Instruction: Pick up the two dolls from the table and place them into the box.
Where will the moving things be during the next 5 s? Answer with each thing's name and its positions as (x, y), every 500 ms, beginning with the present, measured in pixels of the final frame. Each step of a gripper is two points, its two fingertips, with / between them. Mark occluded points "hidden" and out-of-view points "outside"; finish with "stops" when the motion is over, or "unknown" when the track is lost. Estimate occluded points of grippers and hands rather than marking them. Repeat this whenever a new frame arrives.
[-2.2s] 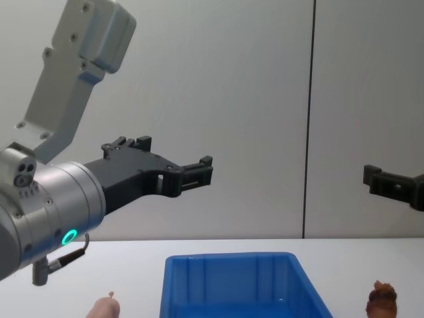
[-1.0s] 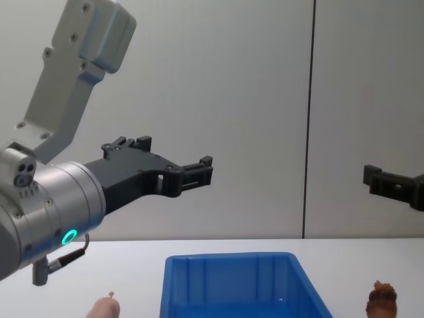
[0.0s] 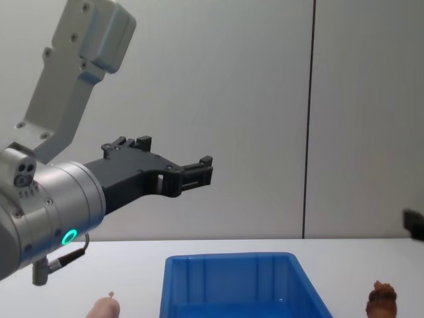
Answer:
blue round toy: hidden hidden hidden hidden hidden hidden hidden hidden (392, 192) (324, 201) (286, 259)
robot's right gripper: (406, 227)/outside outside outside outside outside outside outside (417, 268)/outside (362, 185)/(374, 182) (294, 204)/(304, 202) (259, 275)/(277, 268)

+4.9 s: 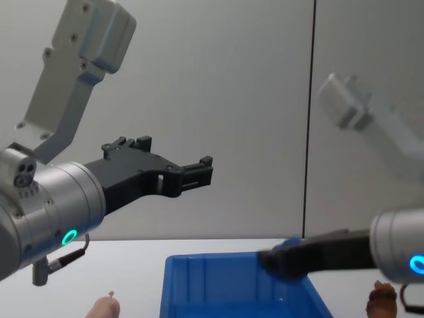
robot's right gripper: (264, 265)/(278, 261) (240, 305)/(277, 289) (256, 285)/(307, 267) (322, 286)/(374, 274) (355, 312)/(410, 298) (362, 305)/(417, 289) outside outside outside outside outside

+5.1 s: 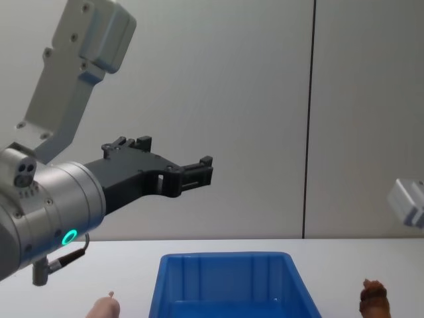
brown toy lion: (375, 304) (368, 304) (362, 305) (353, 296) (334, 251) (319, 216) hidden hidden hidden hidden hidden
robot's right gripper: outside outside outside outside (340, 288)/(361, 286) (299, 237)/(319, 234) (243, 261)/(264, 256) (191, 302)/(238, 290) (215, 263)/(267, 252) (284, 216)/(336, 209) (371, 187)/outside

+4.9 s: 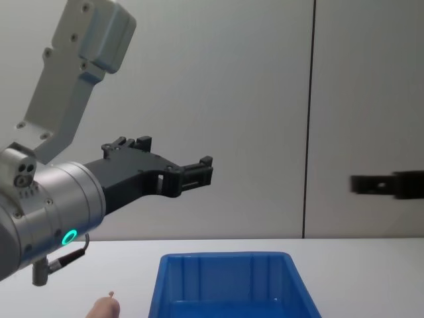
pink toy pig: (104, 309) (104, 309) (104, 309) hidden (104, 309) (109, 309) (113, 308) (113, 308) (103, 291) (97, 236) (115, 198)
robot's left gripper: (149, 144)/(205, 165) (131, 164)/(188, 183) (84, 218)/(143, 235) (58, 284)/(115, 299) outside outside outside outside (93, 305)/(111, 309) (88, 246)/(106, 250) (100, 191)/(117, 193)
robot's right gripper: (352, 192)/(408, 188) outside outside outside outside stops

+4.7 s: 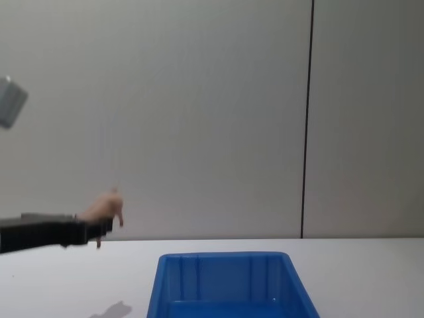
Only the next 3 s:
pink toy pig: (96, 215) (127, 186) (166, 177) (211, 237) (235, 309) stops
robot's left gripper: (88, 220)/(106, 223) (115, 179)/(132, 181) (158, 183)/(173, 184) (210, 213)/(230, 216) (238, 233)/(268, 239) (218, 205)/(250, 210) (170, 156)/(208, 160)

